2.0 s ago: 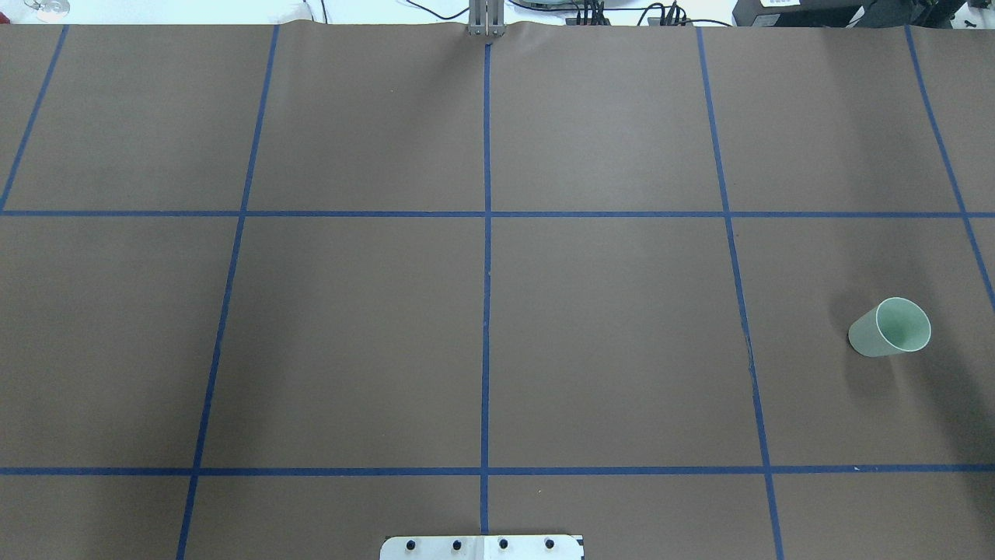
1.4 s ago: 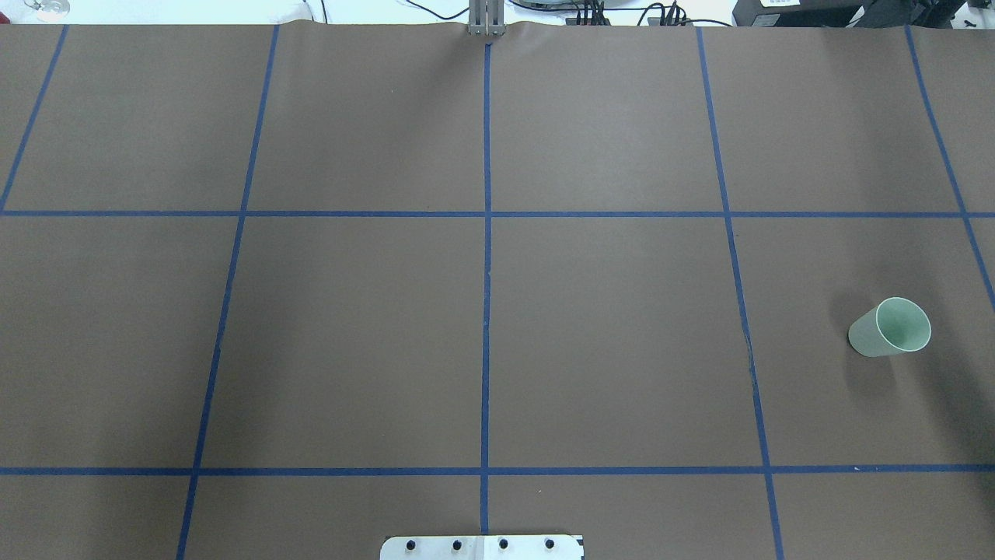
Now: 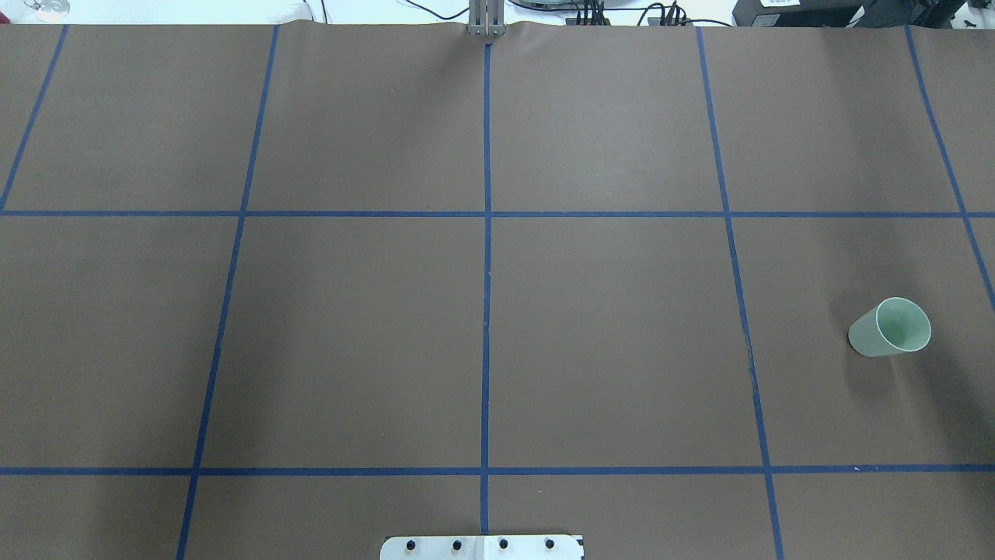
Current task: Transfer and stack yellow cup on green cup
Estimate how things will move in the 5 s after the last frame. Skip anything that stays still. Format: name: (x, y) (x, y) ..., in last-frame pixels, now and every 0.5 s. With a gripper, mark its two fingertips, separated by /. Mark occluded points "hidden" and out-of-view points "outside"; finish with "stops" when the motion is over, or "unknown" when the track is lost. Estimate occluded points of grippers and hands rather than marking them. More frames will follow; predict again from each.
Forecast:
robot's right gripper: outside outside outside outside (993, 232)/outside (980, 237)/outside (978, 240)/outside stops

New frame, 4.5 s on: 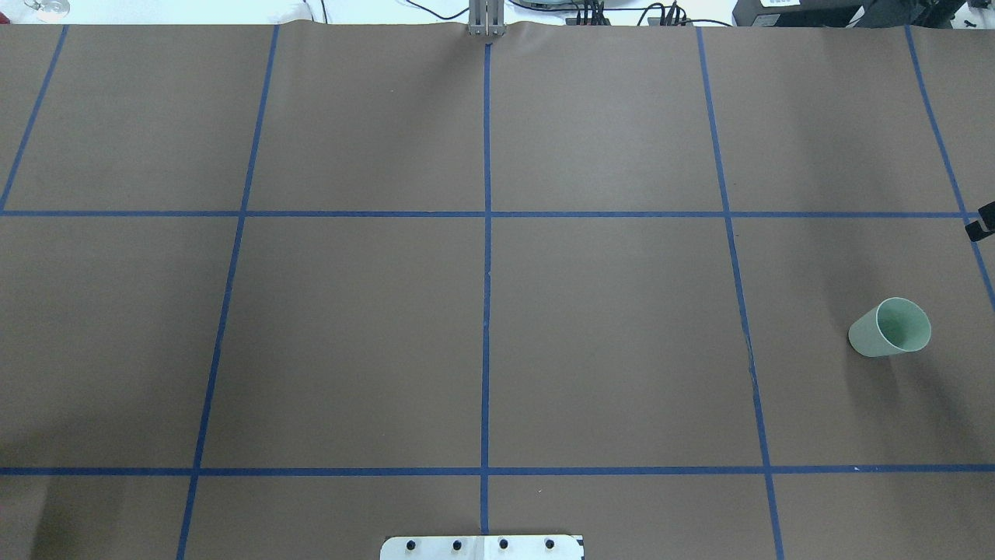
robot's right gripper: (974, 235)/outside (970, 237)/outside (969, 237)/outside (968, 236)/outside (962, 233)/outside (948, 232)/outside (933, 225)/(987, 219) (926, 221)/(978, 217) stops

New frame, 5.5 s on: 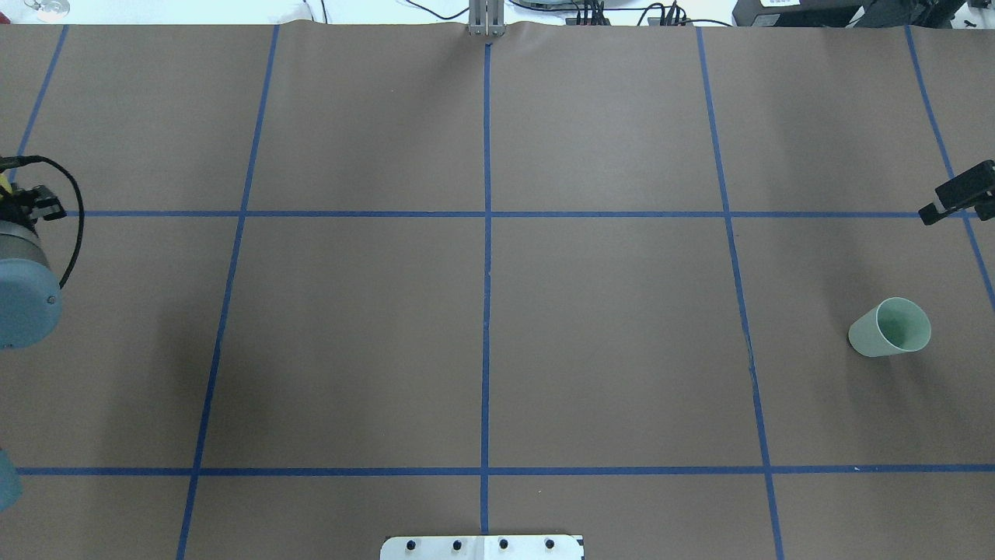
yellow cup: (0, 177) (143, 133) (282, 148) (427, 182) (520, 197) (537, 198) (532, 213) (527, 237) (535, 246) (540, 250) (546, 252)
robot's left gripper: (5, 172)/(64, 166) (180, 126)/(229, 138) (369, 201)/(409, 222) (472, 207)/(502, 241) (520, 186)/(548, 221) (533, 196)/(558, 232) (516, 216)/(539, 252) (524, 230)/(546, 267) (532, 238)/(555, 276) (538, 244)/(560, 282) (540, 244)/(563, 283)
robot's right gripper: (926, 220)/(979, 216) (926, 222)/(978, 219) (911, 211)/(962, 206) (885, 206)/(929, 201) (805, 199)/(848, 195) (670, 204)/(723, 209) (592, 221)/(651, 228) (561, 226)/(622, 233) (550, 218)/(606, 226) (548, 222)/(602, 227) (553, 234)/(601, 235)

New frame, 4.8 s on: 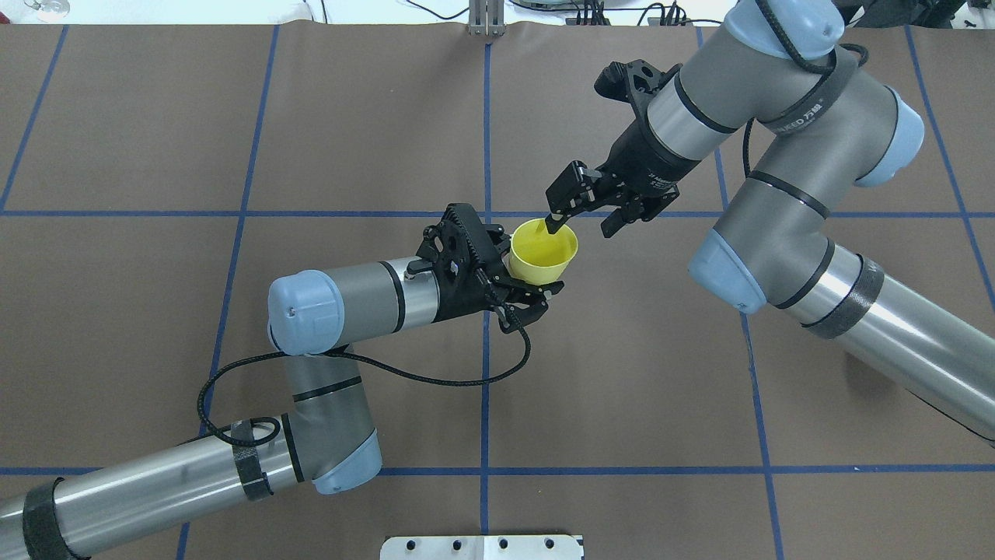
yellow cup: (543, 252) (549, 252) (558, 252) (567, 252) (574, 249) (590, 245) (679, 247) (824, 255) (889, 271) (908, 290) (926, 309)
robot's left gripper: (539, 244)/(561, 282) (544, 243)/(567, 282) (554, 245)/(577, 284) (562, 244)/(586, 283) (561, 242)/(586, 283) (558, 235)/(594, 288) (559, 236)/(595, 290) (547, 220)/(586, 273) (537, 202)/(579, 253) stops
robot's right gripper: (551, 230)/(601, 233) (554, 238)/(600, 238) (567, 247)/(595, 246) (579, 250)/(588, 249) (592, 253)/(595, 253) (611, 245)/(613, 245) (714, 205)/(717, 206) (870, 252)/(872, 253) (962, 300)/(965, 301) (967, 310)/(970, 311) (961, 320)/(964, 320)

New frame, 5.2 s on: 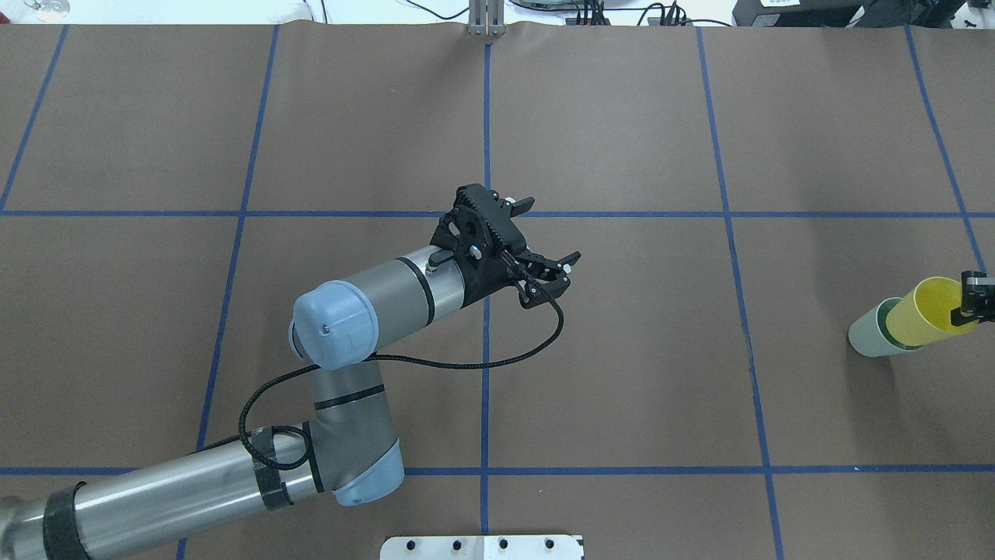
yellow cup: (927, 313) (908, 321) (901, 324) stops
robot's left gripper: (535, 203)/(576, 253) (535, 204)/(577, 254) (536, 203)/(577, 253) (470, 168)/(513, 212) (266, 120)/(312, 152) (68, 103)/(123, 120) outside outside outside outside outside
robot's right gripper: (958, 320)/(961, 321) (945, 318)/(948, 318) (931, 312)/(976, 325) (930, 298)/outside (940, 272)/outside (936, 254)/outside (942, 250)/outside (964, 243)/outside (990, 242)/outside outside outside

